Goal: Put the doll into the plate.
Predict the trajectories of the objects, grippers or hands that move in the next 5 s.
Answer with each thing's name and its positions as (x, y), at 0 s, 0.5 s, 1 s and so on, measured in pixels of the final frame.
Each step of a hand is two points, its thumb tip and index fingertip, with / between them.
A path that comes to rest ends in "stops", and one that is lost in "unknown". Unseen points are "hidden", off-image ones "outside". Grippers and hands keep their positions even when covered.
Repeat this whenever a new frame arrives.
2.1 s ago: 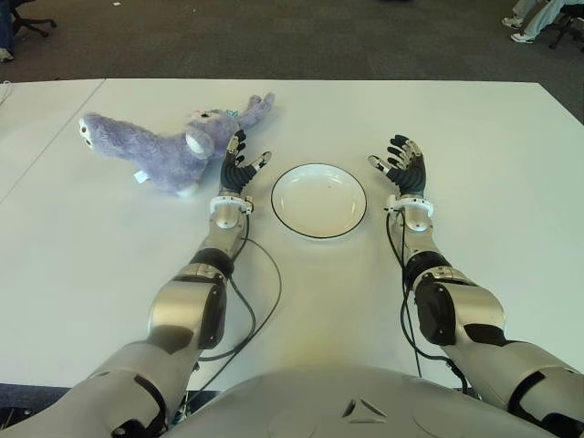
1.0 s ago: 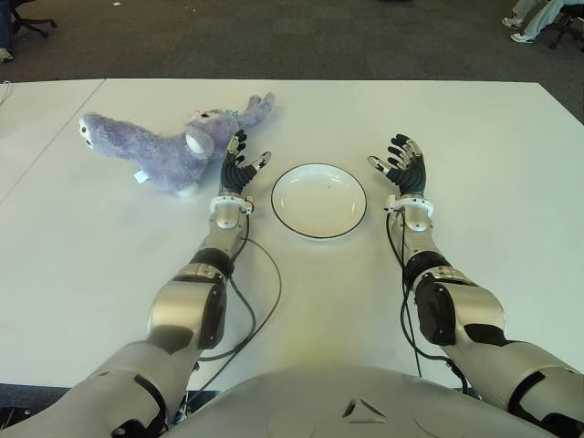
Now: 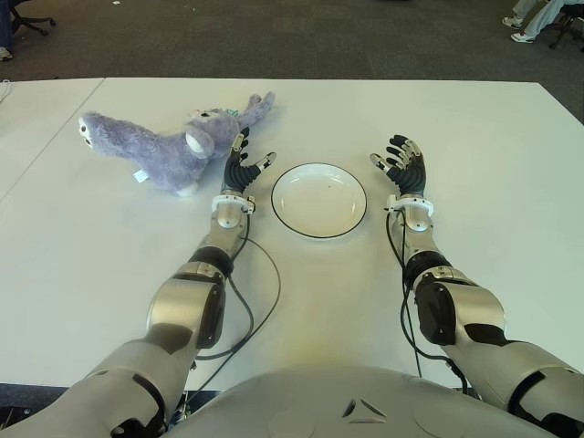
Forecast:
left robot hand: (275, 154)/(247, 129) (279, 157)/(251, 123) (275, 148)/(246, 106) (266, 130)/(235, 82) (274, 102)/(242, 52) (282, 74)/(249, 22) (298, 58)/(265, 1) (290, 58)/(267, 1) (282, 58)/(269, 0) (266, 66)/(259, 8) (240, 86)/(232, 29)

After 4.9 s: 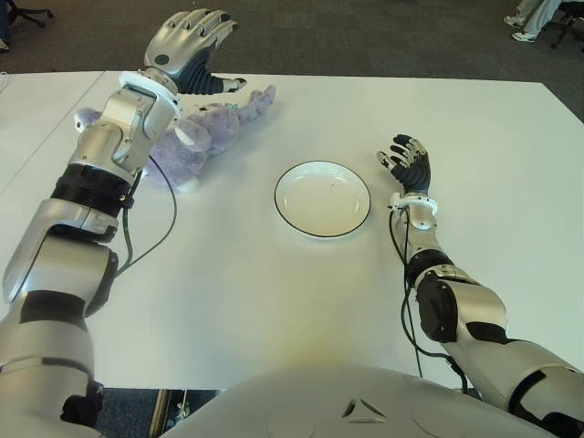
purple plush rabbit doll: (174, 141) (174, 141) (174, 141) (175, 141) (175, 142) (174, 143) (173, 144) (174, 148) (174, 149) (179, 149) (192, 141)
left robot hand: (245, 82)/(238, 25) (221, 100)/(207, 49) (203, 119)/(188, 73) (192, 131)/(181, 89) (183, 139)/(175, 99) (175, 144)/(170, 105) (165, 152)/(163, 111) (147, 161)/(148, 117) (139, 165)/(140, 123) (144, 170)/(141, 132) (167, 161)/(165, 129)

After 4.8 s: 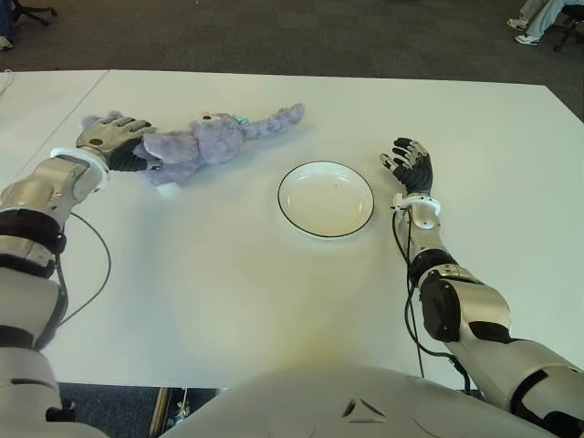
purple plush rabbit doll: (186, 144) (202, 137) (217, 131) (230, 125) (218, 123) (214, 123) (217, 122) (221, 121) (225, 120) (229, 97) (233, 70)
left robot hand: (162, 164)/(156, 130) (176, 156)/(178, 126) (195, 148)/(197, 123) (212, 142)/(213, 122) (215, 142)/(214, 126) (215, 142)/(214, 127) (216, 139)/(214, 122) (218, 135)/(216, 116) (219, 130)/(217, 111) (221, 109)/(219, 88) (224, 83)/(220, 60)

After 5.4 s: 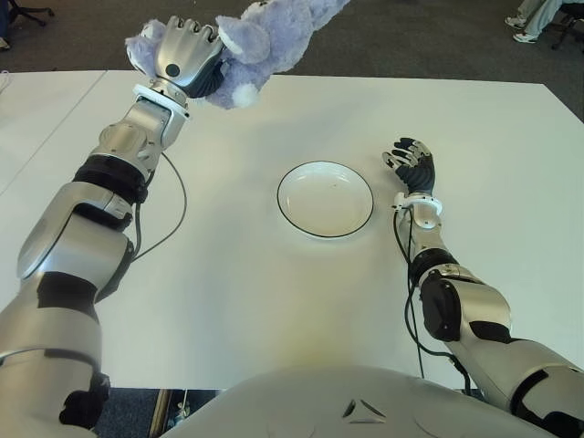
purple plush rabbit doll: (236, 47) (255, 54) (279, 62) (305, 72) (320, 96) (335, 120) (349, 143) (349, 147) (349, 151) (348, 156) (346, 167)
left robot hand: (226, 62)/(222, 38) (241, 70)/(235, 42) (259, 80)/(254, 51) (278, 92)/(276, 63) (292, 114)/(290, 87) (306, 135)/(305, 111) (319, 157)/(320, 135) (318, 163)/(318, 142) (317, 170)/(316, 149) (316, 177)/(314, 157) (312, 190)/(309, 169)

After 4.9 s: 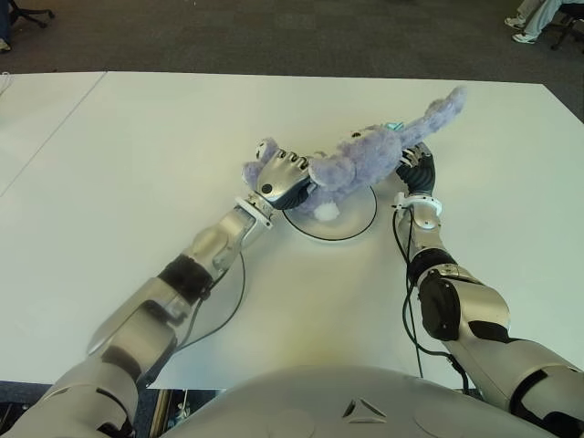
purple plush rabbit doll: (345, 164) (349, 179) (360, 183) (362, 183) (363, 183) (367, 183) (372, 180) stops
white plate with dark rim: (328, 203) (330, 214) (332, 215) (333, 214) (332, 213) (330, 209) (326, 198) stops
left robot hand: (313, 186)/(310, 165) (308, 204)/(304, 183) (318, 214)/(325, 180) (326, 220)/(327, 164) (322, 217)/(320, 162) (313, 208)/(308, 151) (280, 163)/(263, 98) (267, 143)/(244, 69) (263, 134)/(238, 49) (244, 109)/(209, 52) (236, 122)/(214, 100)
right robot hand: (391, 162)/(400, 153) (391, 163)/(397, 151) (391, 164)/(397, 145) (391, 164)/(396, 144) (390, 164)/(396, 144) (387, 163)/(396, 144) (381, 157)/(392, 151) stops

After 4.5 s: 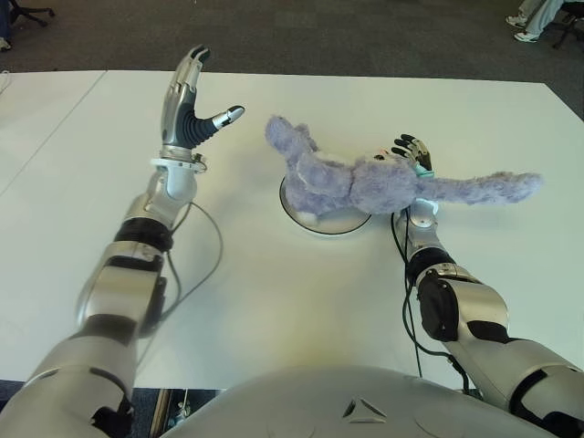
left robot hand: (244, 109)/(209, 52) (236, 122)/(214, 100) (233, 129)/(220, 129) (237, 129)/(227, 129) (253, 134)/(243, 131) (265, 141)/(251, 132) (276, 147)/(256, 133) (278, 150)/(254, 133) (268, 146)/(240, 133) (257, 142)/(230, 133) (253, 141)/(228, 133)

